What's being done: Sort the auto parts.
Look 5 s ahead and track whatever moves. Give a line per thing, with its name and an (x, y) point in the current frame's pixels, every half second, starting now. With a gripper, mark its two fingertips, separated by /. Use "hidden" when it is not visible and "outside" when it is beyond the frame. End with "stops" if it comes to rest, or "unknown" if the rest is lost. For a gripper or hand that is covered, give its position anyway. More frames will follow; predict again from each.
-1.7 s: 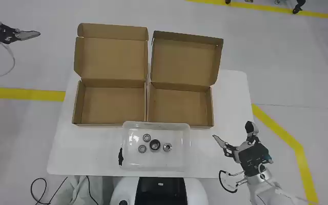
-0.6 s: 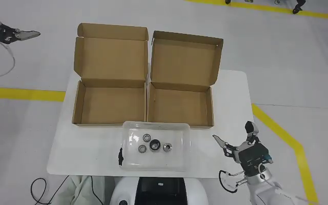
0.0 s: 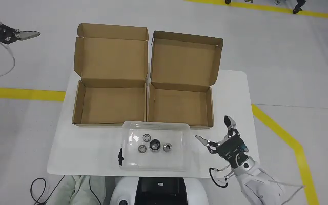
large dark metal sleeve: (155, 145) (155, 145) (155, 145) (155, 145) hidden hidden hidden hidden (149, 132) (153, 112) (154, 105)
robot's right gripper: (194, 138)/(225, 115) (172, 150)/(196, 121) (172, 150)/(195, 122) (149, 162)/(161, 128) (150, 162)/(158, 133) (150, 160)/(158, 133) (149, 154)/(153, 140) (146, 150)/(150, 138) (143, 140)/(147, 127) (145, 122)/(151, 105) (147, 102)/(156, 82)

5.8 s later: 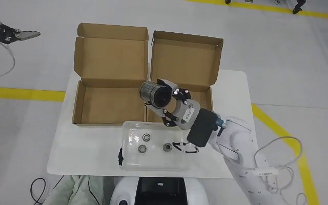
large dark metal sleeve: (156, 94) (158, 101) (163, 104) (166, 99) (168, 98) (168, 98) (166, 99) (164, 101) (163, 104) stops
robot's right gripper: (145, 106)/(155, 87) (149, 109)/(157, 95) (154, 110)/(162, 99) (159, 104)/(167, 94) (158, 104)/(166, 94) (160, 103)/(168, 94) (160, 101)/(167, 94) (157, 105)/(164, 98) (156, 106)/(162, 99) (152, 110)/(168, 94) (153, 115)/(169, 91)

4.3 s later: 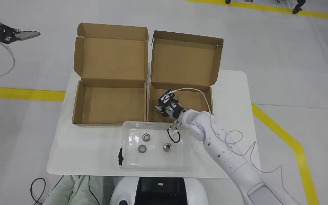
robot's right gripper: (154, 108)/(165, 97) (151, 110)/(169, 90) (158, 126)/(170, 97) (155, 142)/(164, 109) (155, 142)/(164, 109) (155, 143)/(165, 109) (158, 159)/(164, 128) (163, 165)/(169, 136) (162, 166)/(167, 139) (163, 157)/(166, 144) (162, 151)/(163, 145)

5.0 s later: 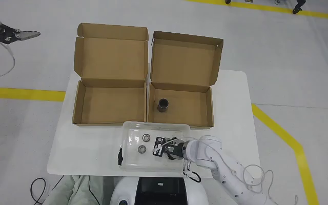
silver splined cylinder: hidden hidden (156, 128) (158, 119) (159, 110) (161, 101) (164, 96) (169, 96) (179, 101) (181, 104) (179, 104)
robot's right gripper: (162, 151)/(163, 145) (153, 145)/(155, 139) (151, 135)/(153, 127) (153, 130)/(155, 122) (154, 121)/(157, 109) (157, 111)/(161, 97) (157, 107)/(161, 94) (162, 103)/(166, 95) (174, 103)/(179, 98) (176, 108)/(180, 104) (173, 109)/(177, 106)

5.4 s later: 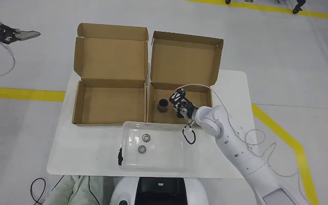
robot's right gripper: (173, 109)/(176, 105) (169, 109)/(175, 103) (166, 107)/(176, 97) (151, 124)/(159, 108) (134, 149)/(139, 129) (132, 152)/(138, 128) (134, 151)/(139, 129) (142, 149)/(148, 134) (144, 149)/(150, 134) (143, 147)/(149, 133) (142, 144)/(146, 135)

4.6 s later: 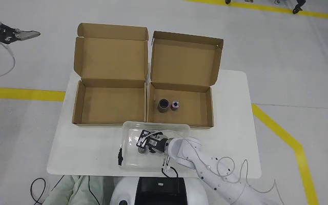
small roller bearing: hidden hidden hidden (139, 135) (136, 126) (131, 118) (130, 102) (137, 81) (143, 75) (141, 90) (137, 98)
robot's right gripper: (142, 147)/(148, 133) (143, 141)/(145, 138) (141, 138)/(142, 136) (137, 139)/(137, 136) (135, 131)/(135, 128) (130, 124)/(131, 120) (125, 110)/(126, 105) (135, 89)/(137, 85) (141, 83)/(143, 79) (138, 95)/(140, 92) (134, 102)/(135, 99)

